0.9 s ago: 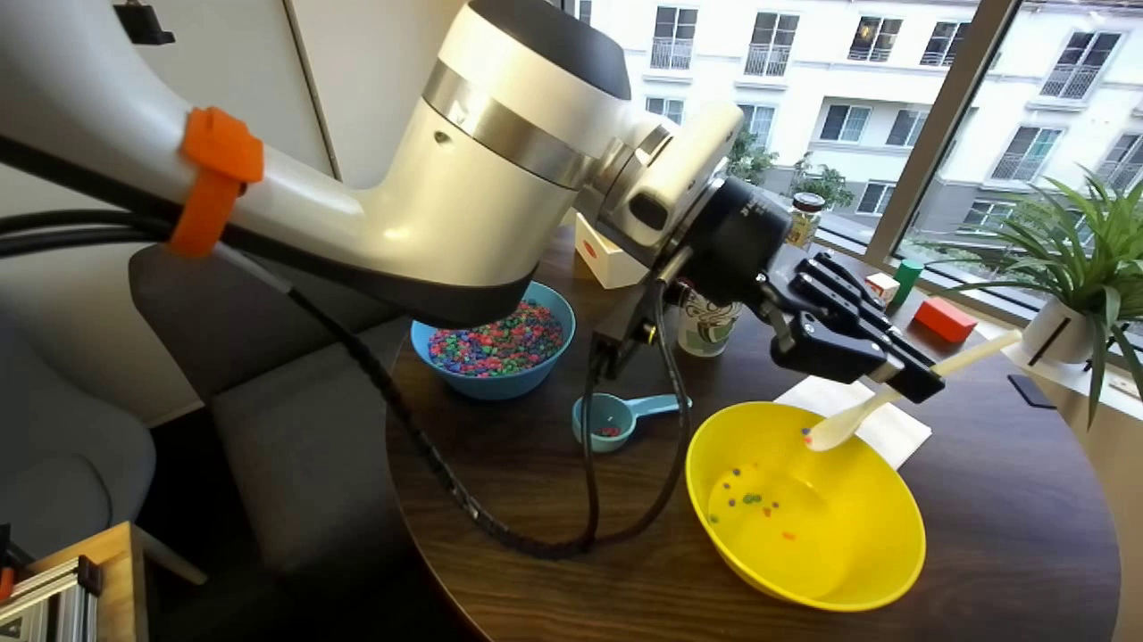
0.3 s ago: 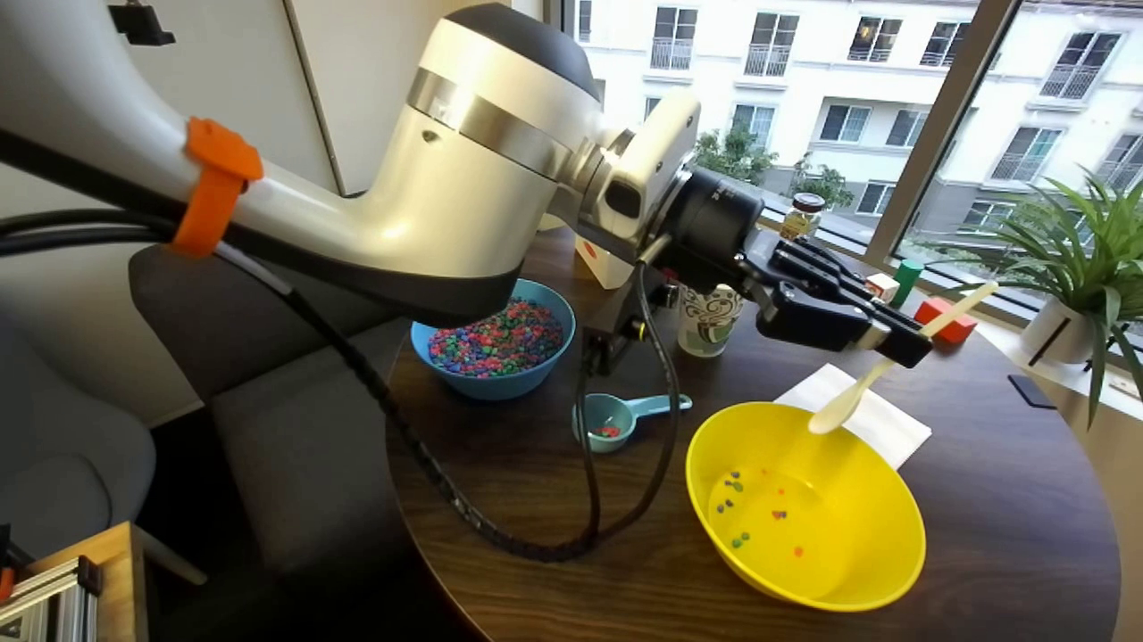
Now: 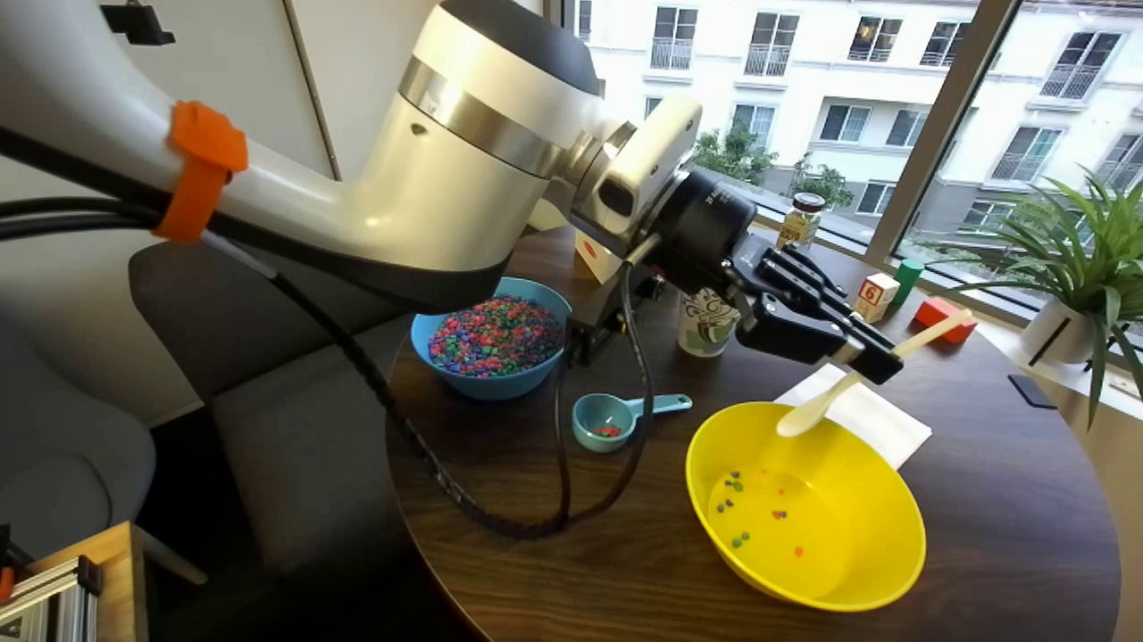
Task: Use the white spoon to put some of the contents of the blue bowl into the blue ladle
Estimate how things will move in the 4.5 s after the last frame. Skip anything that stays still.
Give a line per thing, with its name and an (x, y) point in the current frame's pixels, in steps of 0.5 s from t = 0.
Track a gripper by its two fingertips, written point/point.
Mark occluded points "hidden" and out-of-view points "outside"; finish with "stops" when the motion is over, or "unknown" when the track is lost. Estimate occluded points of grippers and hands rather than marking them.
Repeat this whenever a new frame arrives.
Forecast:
white spoon: (864, 378) (797, 376) (686, 385) (606, 422) (573, 463) (543, 505) (537, 520) (533, 528) stops
gripper: (897, 366)/(896, 357) (832, 378)/(833, 368) (715, 397)/(719, 386) (634, 433)/(639, 422) (581, 500)/(588, 488) (566, 529)/(573, 516) (560, 544)/(567, 531) (556, 552)/(563, 539) (546, 567)/(581, 510) (564, 551)/(599, 462)

